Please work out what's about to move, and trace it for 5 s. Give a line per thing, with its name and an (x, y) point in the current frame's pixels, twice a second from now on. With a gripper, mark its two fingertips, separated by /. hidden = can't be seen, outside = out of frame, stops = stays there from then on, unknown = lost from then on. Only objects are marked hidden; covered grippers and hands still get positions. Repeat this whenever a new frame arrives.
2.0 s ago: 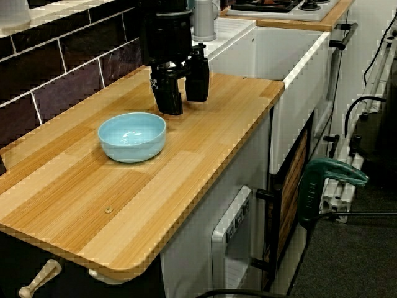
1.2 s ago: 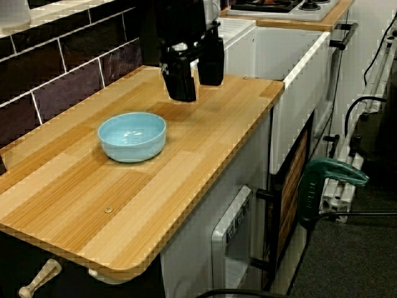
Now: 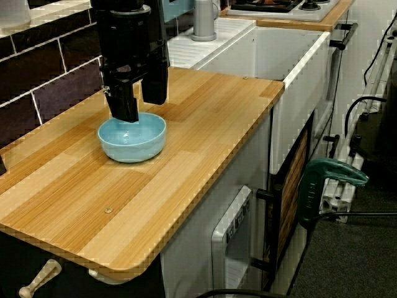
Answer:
light blue bowl: (132, 137) (133, 133) (135, 129) (143, 120) (157, 106) (171, 92) (184, 84) (189, 82) (192, 81) stops
black robot gripper: (127, 120)/(154, 103) (136, 124)/(161, 107) (145, 127)/(169, 112) (157, 119)/(178, 104) (170, 105)/(189, 88) (183, 91)/(200, 75) (193, 83)/(209, 68) (195, 75)/(211, 60) (193, 67)/(210, 51) (184, 69)/(201, 51) (174, 77)/(192, 60)

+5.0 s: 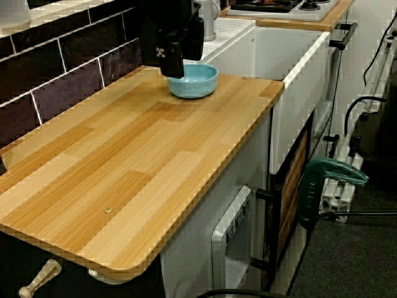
light blue bowl: (192, 81) (192, 81) (188, 85) (179, 93) (169, 101) (161, 108) (161, 108) (161, 108) (160, 109) (159, 111) (142, 120)
black robot gripper: (174, 77)/(192, 60) (170, 94)/(187, 76) (161, 111)/(179, 91) (143, 127)/(163, 104) (126, 143)/(148, 118) (114, 154)/(138, 127) (127, 140)/(151, 114) (140, 119)/(161, 95) (138, 130)/(159, 105) (133, 151)/(154, 123) (112, 165)/(135, 135)

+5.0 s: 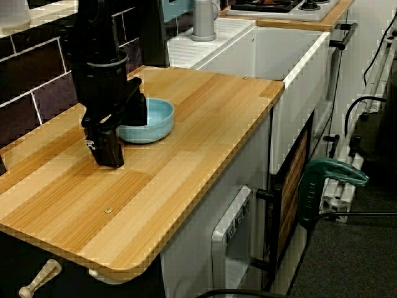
light blue bowl: (142, 120) (128, 131) (114, 142) (102, 151) (100, 153) (100, 153) (100, 153) (100, 153) (100, 153) (101, 153) (106, 150)
black robot gripper: (112, 165)/(135, 135) (91, 178)/(118, 146) (70, 190)/(101, 157) (56, 204)/(88, 167) (61, 194)/(93, 159) (71, 179)/(103, 146) (79, 166)/(107, 138) (84, 159)/(104, 139) (89, 151)/(101, 139) (96, 146)/(101, 141) (110, 150)/(115, 145)

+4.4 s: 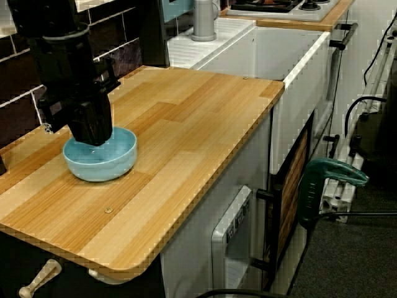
light blue bowl: (100, 153) (105, 151) (111, 148) (122, 138) (138, 123) (154, 110) (172, 99) (190, 89) (197, 86) (199, 86) (196, 89)
black robot gripper: (94, 145)/(98, 140) (108, 149)/(112, 144) (122, 154)/(126, 149) (136, 146)/(140, 141) (149, 129)/(153, 125) (164, 114)/(167, 110) (181, 103)/(184, 100) (199, 92)/(201, 89) (203, 89)/(206, 86) (201, 88)/(204, 84) (194, 90)/(197, 86)

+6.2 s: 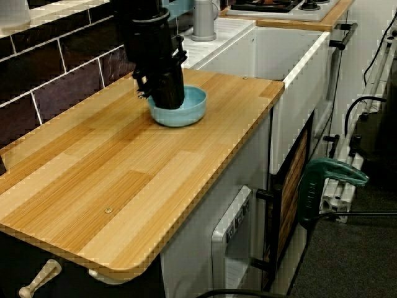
light blue bowl: (177, 106) (172, 112) (167, 117) (162, 122) (158, 128) (152, 133) (136, 139) (121, 144) (112, 140) (105, 134) (104, 130)
black robot gripper: (168, 109)/(171, 106) (169, 116)/(172, 112) (170, 123)/(173, 119) (165, 131)/(168, 127) (156, 139)/(160, 135) (146, 147)/(149, 143) (129, 153)/(133, 149) (113, 160)/(117, 155) (104, 155)/(108, 150) (96, 147)/(101, 143) (97, 143)/(102, 138)

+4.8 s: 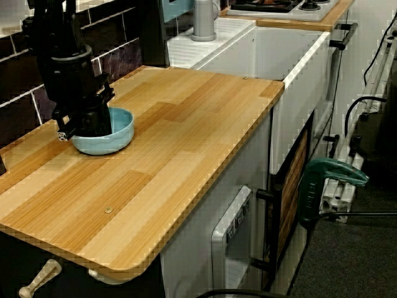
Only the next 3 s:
light blue bowl: (100, 130) (112, 131) (139, 136) (158, 135) (171, 131) (184, 121) (196, 106)
black robot gripper: (92, 143)/(96, 138) (109, 144)/(113, 140) (138, 150)/(142, 145) (158, 149)/(162, 144) (172, 145)/(175, 140) (185, 132)/(188, 128) (198, 115)/(201, 111)

